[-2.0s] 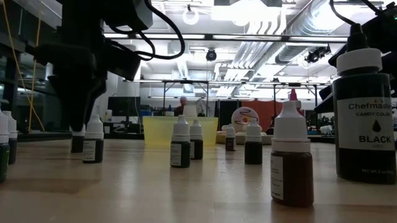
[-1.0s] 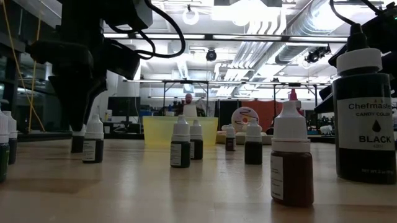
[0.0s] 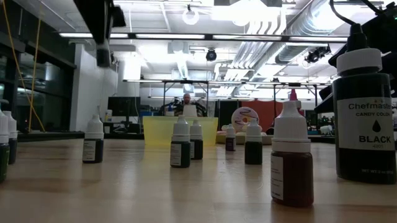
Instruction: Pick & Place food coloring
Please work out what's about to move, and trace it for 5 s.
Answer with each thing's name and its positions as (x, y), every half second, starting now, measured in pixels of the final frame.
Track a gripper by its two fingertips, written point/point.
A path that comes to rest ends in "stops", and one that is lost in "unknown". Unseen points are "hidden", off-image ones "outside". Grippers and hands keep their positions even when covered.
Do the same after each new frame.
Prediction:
small dark dropper bottle with white cap: (103, 52) (144, 54) (184, 72) (193, 94) (185, 115) (181, 120) hidden hidden hidden hidden hidden
left gripper: (99, 44)/(106, 43) (140, 48)/(145, 47) (180, 69)/(186, 67) (189, 90)/(195, 89) (182, 109)/(188, 108) (178, 114)/(183, 114) (175, 119)/(180, 119) (173, 124)/(178, 123) (170, 126)/(179, 125) (180, 112)/(189, 112) (207, 81)/(214, 78)

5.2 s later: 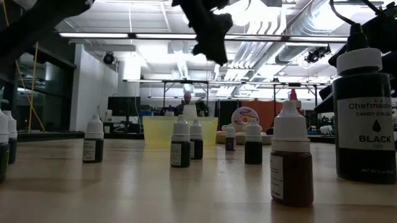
left gripper: (221, 66)/(227, 62) (242, 64)/(249, 57) (262, 63)/(272, 52) (284, 62)/(296, 48) (287, 89)/(298, 82) (288, 105)/(297, 99) (290, 107)/(300, 102) (292, 108)/(301, 103) stops

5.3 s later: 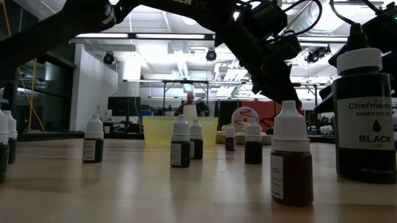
food coloring bottle with pink cap: (294, 119) (269, 104) (244, 89) (218, 74) (206, 91) (196, 107) (189, 113) (185, 117) (185, 120) stops
left gripper: (294, 110)/(301, 106) (268, 94)/(275, 91) (242, 79)/(250, 77) (215, 63)/(224, 62) (203, 80)/(210, 79) (192, 97)/(200, 96) (185, 105)/(193, 103) (181, 110)/(189, 109) (180, 113)/(190, 113) (179, 114)/(190, 113) (186, 91)/(195, 91)

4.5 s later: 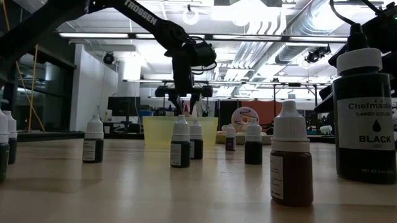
left gripper: (179, 114)/(190, 113) (186, 91)/(195, 91) (185, 56)/(193, 56) (177, 47)/(183, 44) (153, 68)/(156, 61) (109, 81)/(113, 78) (73, 88)/(78, 85) (36, 95)/(42, 93) (35, 106)/(42, 104) (19, 113)/(29, 114) (7, 111)/(20, 113)

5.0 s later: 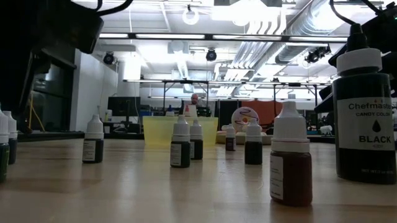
small dark blue dropper bottle with white cap: (7, 139) (7, 139) (7, 139) (7, 139) (40, 118) (94, 83) (148, 49) (155, 63) (162, 76) (167, 90) (165, 103)
left gripper: (7, 111)/(20, 113) (11, 112)/(24, 114) (5, 123)/(14, 121) (7, 129)/(14, 125) (39, 109)/(45, 106) (92, 76)/(97, 74) (145, 43)/(149, 42) (152, 58)/(156, 57) (159, 73)/(164, 72) (164, 87)/(169, 86) (162, 100)/(167, 99)

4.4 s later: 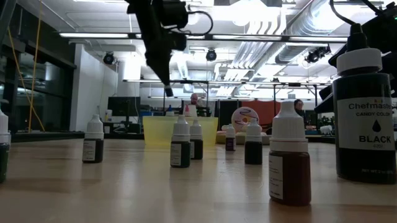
small dark blue dropper bottle with white cap: (167, 87) (165, 100) (163, 114) (161, 121) hidden hidden hidden hidden hidden hidden hidden
left gripper: (164, 85)/(169, 84) (162, 98)/(167, 96) (160, 111)/(165, 109) (158, 120)/(164, 119) (158, 126)/(164, 125) (163, 111)/(169, 109) (168, 96)/(174, 94) (162, 71)/(168, 69) (122, 42)/(126, 39) (81, 34)/(84, 33) outside

